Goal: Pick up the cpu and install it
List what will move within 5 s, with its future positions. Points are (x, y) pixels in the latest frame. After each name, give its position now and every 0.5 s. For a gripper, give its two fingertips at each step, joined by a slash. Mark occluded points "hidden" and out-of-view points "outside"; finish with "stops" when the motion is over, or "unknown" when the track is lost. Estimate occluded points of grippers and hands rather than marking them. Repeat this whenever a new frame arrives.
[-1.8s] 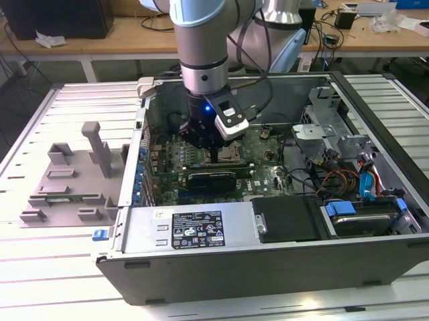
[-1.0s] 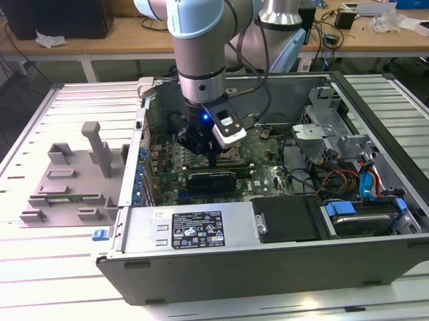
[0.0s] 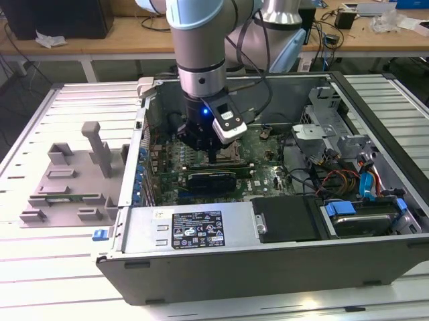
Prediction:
gripper: (213, 162)/(213, 162) (213, 156)/(213, 156) (213, 154)/(213, 154) (213, 151)/(213, 151) (213, 151)/(213, 151) (214, 152)/(214, 152) (214, 153)/(214, 153) (214, 153)/(214, 153) (214, 153)/(214, 153) (213, 155)/(213, 156) (213, 158)/(213, 158)

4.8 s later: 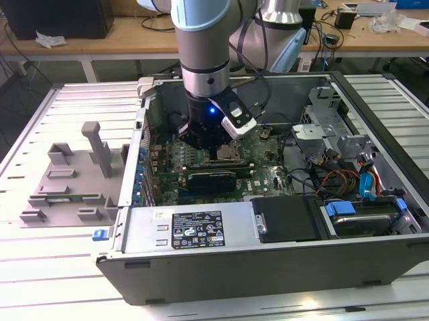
gripper: (213, 157)/(213, 157) (212, 159)/(212, 159) (211, 160)/(211, 160) (207, 161)/(207, 161) (207, 161)/(207, 161) (207, 164)/(207, 164) (207, 166)/(207, 166) (207, 164)/(207, 164) stops

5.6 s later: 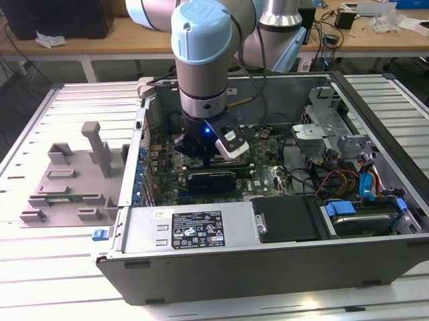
gripper: (207, 163)/(206, 164) (207, 164)/(206, 164) (207, 165)/(206, 165) (205, 163)/(204, 163) (205, 161)/(204, 161) (205, 159)/(204, 159) (205, 149)/(204, 149) (214, 146)/(213, 146) (216, 147)/(216, 147) (217, 149)/(217, 149) (217, 153)/(217, 153)

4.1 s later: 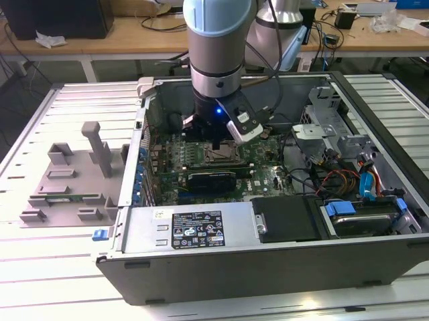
gripper: (216, 147)/(216, 147) (217, 150)/(217, 150) (217, 153)/(217, 153) (216, 154)/(216, 154) (210, 159)/(210, 159) (210, 162)/(210, 163) (209, 165)/(209, 165) (207, 163)/(207, 163) (206, 161)/(206, 161) (207, 159)/(207, 159) (211, 158)/(211, 158)

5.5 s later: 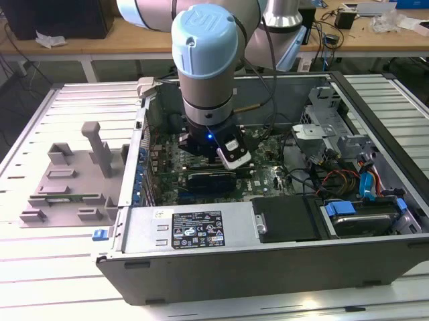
gripper: (212, 160)/(212, 160) (212, 162)/(212, 162) (210, 163)/(210, 163) (208, 163)/(208, 163) (207, 163)/(207, 163) (208, 162)/(207, 162) (206, 161)/(206, 161) (205, 161)/(205, 161) (204, 161)/(204, 161) (204, 157)/(204, 157) (206, 153)/(205, 153)

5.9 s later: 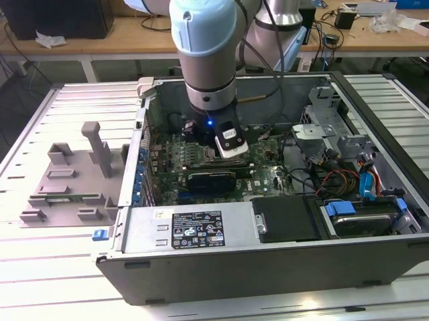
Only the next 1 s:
gripper: (220, 154)/(220, 154) (222, 147)/(221, 146) (225, 146)/(225, 146)

